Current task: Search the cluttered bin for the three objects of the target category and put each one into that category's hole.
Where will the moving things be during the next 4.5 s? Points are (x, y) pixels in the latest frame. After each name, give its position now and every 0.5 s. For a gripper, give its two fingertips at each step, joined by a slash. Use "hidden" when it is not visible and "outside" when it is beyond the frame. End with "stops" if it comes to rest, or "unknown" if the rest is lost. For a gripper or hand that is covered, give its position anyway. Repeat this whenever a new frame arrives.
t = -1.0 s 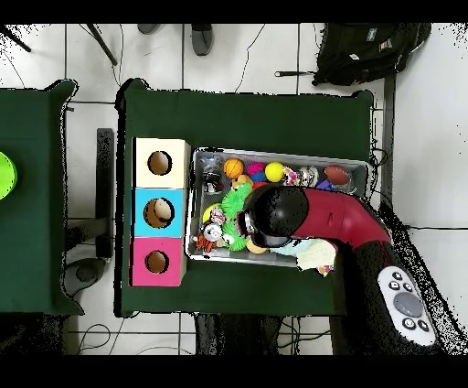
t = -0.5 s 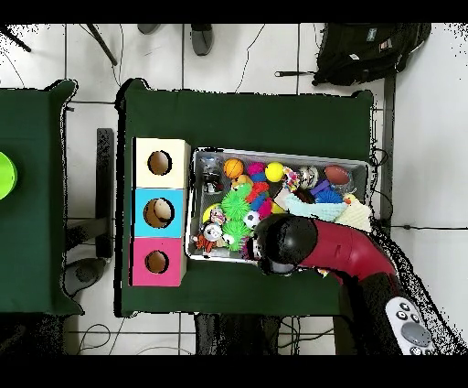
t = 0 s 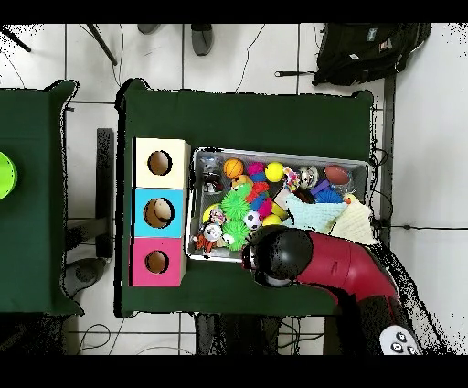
blue and white ball: hidden hidden hidden (269, 324) hidden hidden (312, 316) hidden hidden hidden
robot gripper: (257, 260)/(258, 247) (248, 266)/(250, 253) (245, 271)/(247, 255) (250, 274)/(251, 252) (250, 272)/(251, 250) (249, 270)/(251, 248) (250, 263)/(252, 241) (255, 245)/(256, 223) (256, 237)/(257, 216) (257, 236)/(258, 214)

